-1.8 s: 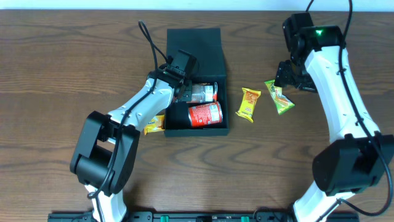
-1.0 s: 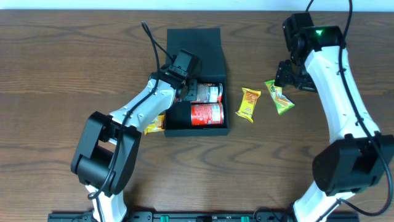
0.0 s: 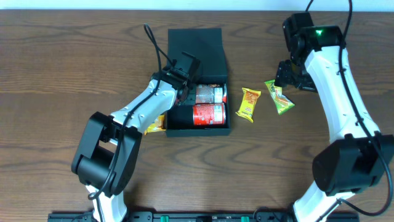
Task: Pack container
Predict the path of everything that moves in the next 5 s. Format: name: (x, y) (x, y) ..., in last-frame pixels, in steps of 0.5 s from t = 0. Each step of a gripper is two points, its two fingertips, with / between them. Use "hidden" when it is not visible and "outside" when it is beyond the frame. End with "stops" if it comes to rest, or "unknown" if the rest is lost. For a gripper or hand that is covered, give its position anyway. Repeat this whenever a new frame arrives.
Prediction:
left gripper: (187, 98)/(193, 99) (189, 104)/(195, 105) (190, 109)/(197, 110) (190, 107)/(196, 109) (164, 89)/(180, 93) (141, 89)/(159, 93) (127, 88)/(147, 93) stops
right gripper: (280, 83)/(305, 88) (280, 83)/(305, 88) (280, 83)/(305, 88) (280, 83)/(305, 88) (289, 81)/(314, 86) (273, 90)/(297, 90) (263, 96)/(286, 92) (261, 97)/(285, 91) (263, 97)/(284, 91) (271, 94)/(286, 92) (273, 93)/(283, 91)

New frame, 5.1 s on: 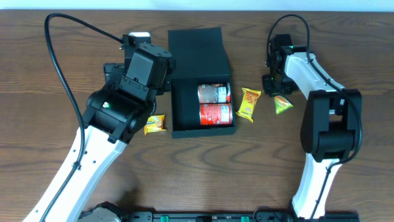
green snack bar: (280, 96) (278, 91) (261, 66) (259, 67) (259, 67) (259, 67) (259, 69) (259, 67) (255, 61) (230, 66) (205, 82)
left gripper: (127, 89)/(147, 94) (127, 89)/(147, 94) (121, 88)/(141, 91) (126, 88)/(145, 93) (127, 89)/(147, 93) (127, 89)/(147, 94) (127, 89)/(147, 94) (127, 89)/(147, 94) (126, 89)/(146, 93) (118, 88)/(137, 91) (114, 88)/(134, 91)
right gripper: (273, 93)/(282, 91) (273, 86)/(281, 84) (257, 69)/(265, 68) (255, 60)/(274, 59) (255, 67)/(274, 64) (253, 68)/(270, 65) (254, 68)/(266, 66) (256, 65)/(264, 63) (253, 58)/(260, 57) (230, 63)/(237, 62) (207, 70)/(220, 68)

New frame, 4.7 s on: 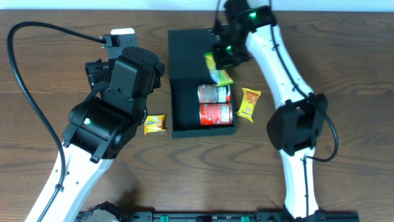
green snack bar: (218, 69) (195, 94) (182, 107) stops
long yellow snack bar: (248, 104) (248, 104) (248, 104) (248, 104) (248, 104) (248, 104) (250, 105) (252, 105) (252, 103) (253, 99) (249, 91)
right gripper: (218, 66)/(225, 64) (198, 74)/(214, 72) (211, 79)/(235, 78) (238, 86)/(264, 91) (238, 96)/(263, 107) (238, 100)/(261, 110) (244, 103)/(258, 108) (247, 102)/(257, 106) (248, 101)/(258, 104) (249, 96)/(258, 99) (245, 88)/(254, 91)

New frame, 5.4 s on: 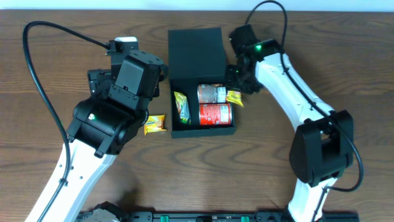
long yellow snack bar: (237, 89) (222, 94) (222, 95) (222, 94) (221, 94) (220, 94) (220, 94) (218, 92) (212, 91) (199, 97) (188, 99)
right gripper: (233, 88)/(242, 89) (215, 95)/(224, 95) (215, 94)/(225, 93) (217, 92)/(226, 92) (216, 93)/(225, 93) (215, 93)/(225, 93) (215, 93)/(224, 93) (213, 90)/(223, 90) (207, 89)/(216, 89) (195, 94)/(204, 93) (185, 98)/(194, 95)

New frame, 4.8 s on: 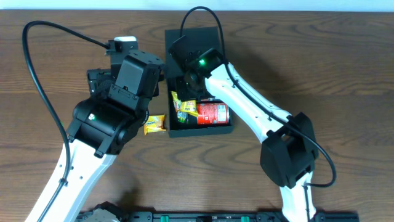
left gripper: (114, 93)/(134, 96) (114, 93)/(134, 96) (114, 93)/(134, 96) (114, 93)/(134, 96) (114, 93)/(134, 96) (114, 93)/(134, 96) (114, 93)/(134, 96) (103, 95)/(123, 96) (89, 97)/(109, 97) (85, 98)/(105, 96) (116, 98)/(136, 108)
right gripper: (186, 98)/(195, 96) (184, 97)/(193, 94) (181, 103)/(191, 100) (180, 108)/(189, 105) (182, 111)/(191, 107) (184, 113)/(193, 109) (185, 116)/(197, 111) (187, 112)/(201, 107) (190, 106)/(206, 101) (204, 91)/(224, 87) (256, 66)/(280, 66)

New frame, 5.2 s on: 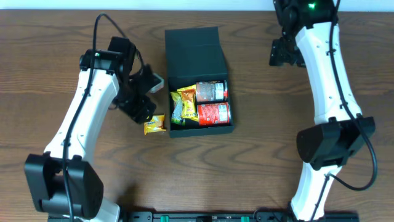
small yellow snack packet: (155, 124) (155, 124) (155, 124) (155, 124) (155, 126) (155, 128) (155, 129) (154, 128) (153, 122) (153, 113) (156, 102)
left gripper: (127, 99)/(147, 116) (139, 83)/(147, 102) (147, 96)/(150, 117) (149, 109)/(151, 132) (150, 114)/(152, 135) (151, 116)/(152, 136) (152, 120)/(153, 136) (153, 122)/(153, 132) (152, 117)/(153, 125) (152, 107)/(153, 116) (151, 92)/(153, 99)
right gripper: (273, 63)/(298, 65) (278, 59)/(303, 61) (278, 60)/(303, 62) (278, 58)/(303, 61) stops

